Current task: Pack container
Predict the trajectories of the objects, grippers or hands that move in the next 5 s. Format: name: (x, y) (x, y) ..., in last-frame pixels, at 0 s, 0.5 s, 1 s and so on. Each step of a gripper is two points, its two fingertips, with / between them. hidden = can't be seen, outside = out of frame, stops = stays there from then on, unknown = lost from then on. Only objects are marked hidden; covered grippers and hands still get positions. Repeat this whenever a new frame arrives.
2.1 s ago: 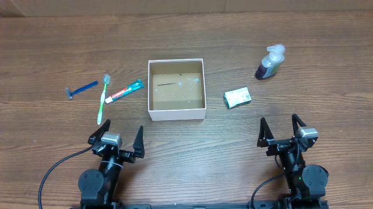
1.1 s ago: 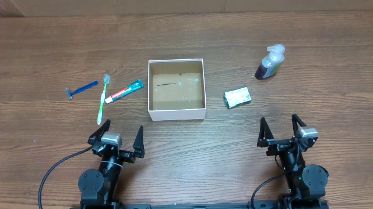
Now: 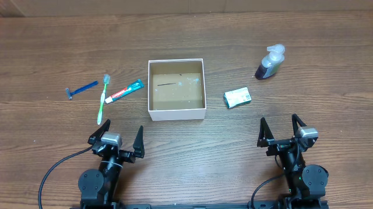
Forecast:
robot's right gripper: (263, 119)/(292, 115) (263, 119)/(292, 115) (266, 117)/(296, 116) (270, 85)/(303, 85) (262, 48)/(289, 56) (270, 42)/(294, 58) (268, 48)/(290, 63) (272, 53)/(286, 61) (278, 53)/(291, 57) (278, 52)/(293, 55) (280, 51)/(289, 54)

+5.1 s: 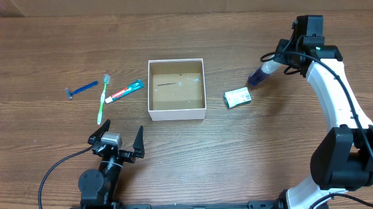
clear pump bottle with dark liquid: (268, 69) (252, 57) (215, 62) (173, 74) (172, 79) (171, 79) (169, 78) (168, 76) (167, 75) (167, 74) (162, 74)
robot's right gripper: (280, 52)/(289, 54) (280, 44)/(291, 45) (207, 46)/(218, 41) (171, 58)/(180, 52) (169, 58)/(178, 53) (164, 61)/(176, 54) (151, 53)/(167, 44) (179, 62)/(187, 60) (177, 74)/(182, 74) (183, 74)/(188, 74) (173, 74)/(178, 73)

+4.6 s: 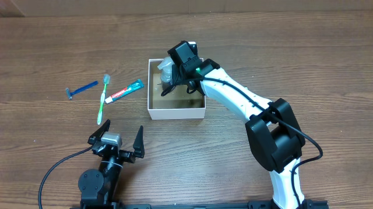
clear pump bottle with dark liquid: (167, 74) (161, 74) (155, 75) (153, 75) stops
robot's right gripper: (181, 73)/(186, 73) (170, 74)/(175, 73) (164, 76)/(169, 75) (173, 72)/(185, 68) (202, 67)/(218, 66) (210, 77)/(226, 76) (208, 97)/(225, 95) (204, 105)/(221, 103) (221, 83)/(242, 88) (230, 86)/(251, 101) (226, 96)/(248, 111)

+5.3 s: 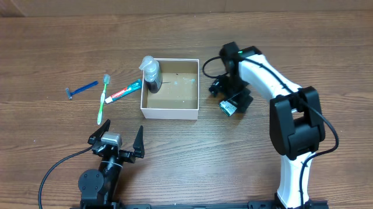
green and white soap pack: (232, 105) (229, 102) (227, 103) (232, 105) (233, 104) (234, 102) (235, 101) (236, 102) (237, 96) (234, 86) (203, 81)
robot's right gripper: (216, 97)/(238, 111) (215, 95)/(237, 107) (217, 94)/(235, 106) (225, 101)/(237, 108) (228, 80)/(243, 85) (232, 81)/(251, 88) (230, 93)/(248, 100) (230, 96)/(246, 103) (231, 98)/(244, 103) (230, 74)/(244, 79) (181, 75)/(196, 75)

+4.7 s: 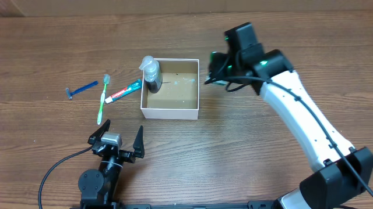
green and white soap pack: (220, 77) (188, 85) (181, 88) stops
robot's left gripper: (110, 121)/(140, 126) (110, 121)/(140, 126) (110, 121)/(140, 126) (110, 121)/(140, 126) (109, 121)/(139, 126) (104, 103)/(138, 112) (115, 102)/(144, 104) (107, 79)/(135, 84) (115, 85)/(139, 90) (122, 98)/(133, 100) (124, 102)/(131, 102)
robot's right gripper: (208, 68)/(223, 70) (173, 82)/(187, 82) (172, 82)/(187, 81) (193, 56)/(220, 59) (282, 51)/(310, 68) stops

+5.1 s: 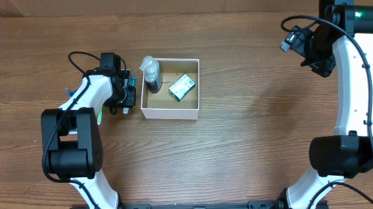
Colgate toothpaste tube: (129, 95) (129, 95) (129, 95) (130, 95) (128, 85) (125, 45) (169, 62) (164, 103) stops
robot's left gripper: (124, 103)/(131, 103) (118, 92)/(130, 91) (120, 98)/(132, 99) (126, 101)/(131, 102) (127, 104)/(129, 105) (111, 46)/(114, 46) (167, 68)/(170, 70) (168, 98)/(171, 101) (167, 80)/(174, 88) (92, 61)/(120, 63) (86, 97)/(110, 91)

